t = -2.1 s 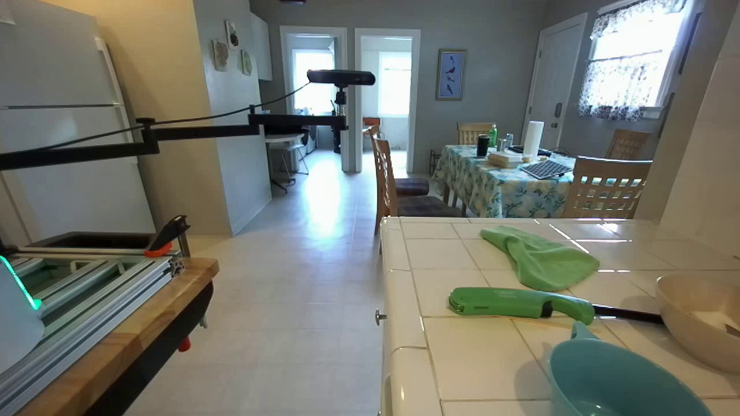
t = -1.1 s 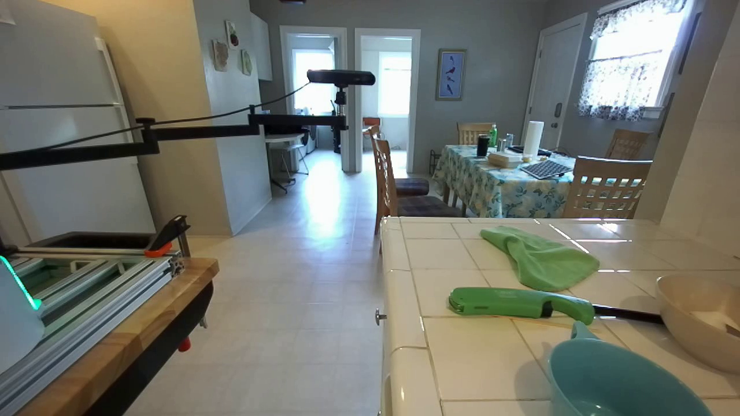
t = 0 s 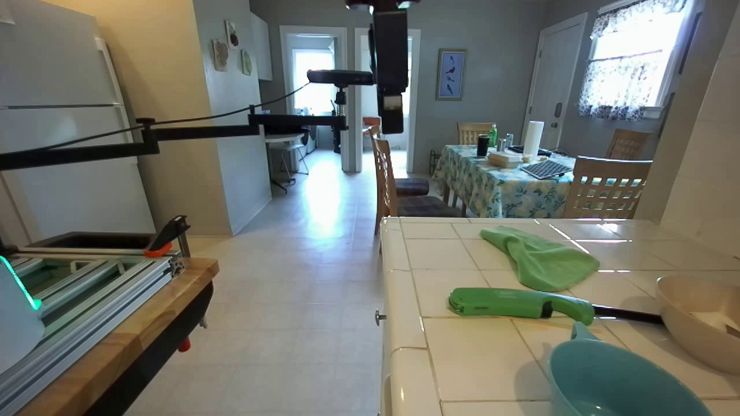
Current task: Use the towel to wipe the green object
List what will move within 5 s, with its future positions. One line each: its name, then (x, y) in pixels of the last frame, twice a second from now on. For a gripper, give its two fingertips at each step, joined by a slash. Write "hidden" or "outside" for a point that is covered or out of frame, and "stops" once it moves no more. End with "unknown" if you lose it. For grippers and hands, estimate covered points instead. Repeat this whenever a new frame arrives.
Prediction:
green towel: (543, 258) (543, 258) (543, 258) (543, 258) (543, 258) (543, 258) (543, 258) (543, 258) (545, 258) (543, 259) (516, 253)
gripper: (392, 132)/(387, 115) (396, 136)/(389, 118) (442, 158)/(414, 136) (453, 164)/(423, 138) (472, 194)/(437, 168) (533, 223)/(481, 202) (550, 231)/(497, 212) (548, 245)/(496, 227) (535, 250)/(502, 239) (521, 248)/(517, 247) (502, 228)/(499, 227)

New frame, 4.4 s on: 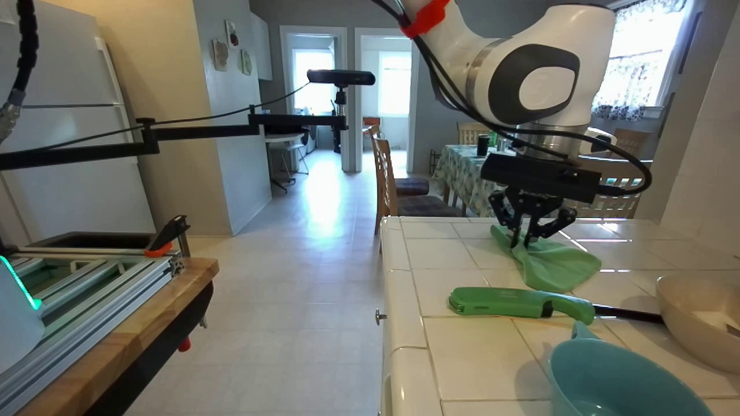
green towel: (548, 260) (521, 254) (508, 254) (510, 256) (504, 256) (505, 269) (507, 285) (510, 299) (530, 300) (556, 298) (541, 294)
green utility lighter with black nozzle: (540, 305) (540, 305) (540, 305) (540, 306) (540, 306) (540, 306) (540, 306) (540, 306) (549, 304) (560, 302) (558, 300)
gripper: (524, 250)/(514, 247) (509, 233)/(506, 233) (495, 224)/(492, 223) (503, 225)/(501, 224) (504, 222)/(502, 221) (549, 219)/(547, 218) (521, 251)/(519, 250) (506, 291)/(505, 289) (520, 295)/(518, 294) (570, 295)/(568, 293) (550, 287)/(548, 285)

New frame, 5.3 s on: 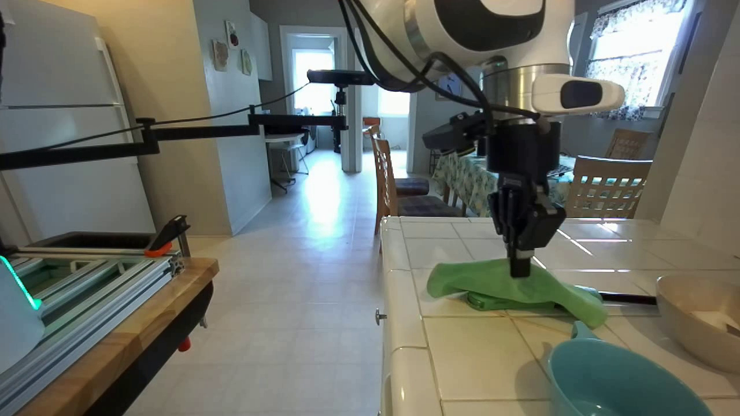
green towel: (516, 289) (490, 294) (532, 291) (565, 289) (558, 285) (539, 291) (548, 288) (565, 282) (560, 287) (546, 292) (553, 286)
green utility lighter with black nozzle: (553, 298) (551, 297) (556, 300) (567, 293) (560, 290) (540, 294) (545, 289) (556, 286) stops
thin wooden stick: (520, 317) (520, 317) (519, 312) (512, 315) (505, 313) (493, 319) stops
gripper: (520, 275)/(518, 274) (488, 282)/(487, 281) (538, 278)/(536, 277) (565, 287)/(563, 285) (557, 283)/(555, 281) (527, 297)/(525, 295) (539, 288)/(537, 286) (567, 278)/(565, 276) (563, 296)/(561, 294) (549, 282)/(547, 280) (555, 273)/(553, 271)

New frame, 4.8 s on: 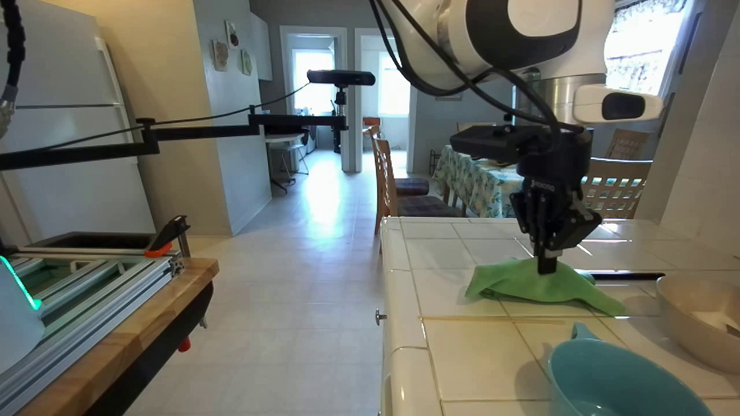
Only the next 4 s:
green towel: (542, 285) (569, 288) (578, 290) (572, 280) (565, 231) (511, 230) (486, 246) stops
gripper: (546, 272)/(543, 270) (578, 281)/(575, 279) (576, 287)/(574, 285) (581, 282)/(578, 281) (566, 200)/(564, 199) (508, 207)/(506, 206) (482, 234)/(481, 233) (485, 232)/(474, 223) (490, 184)/(458, 166)

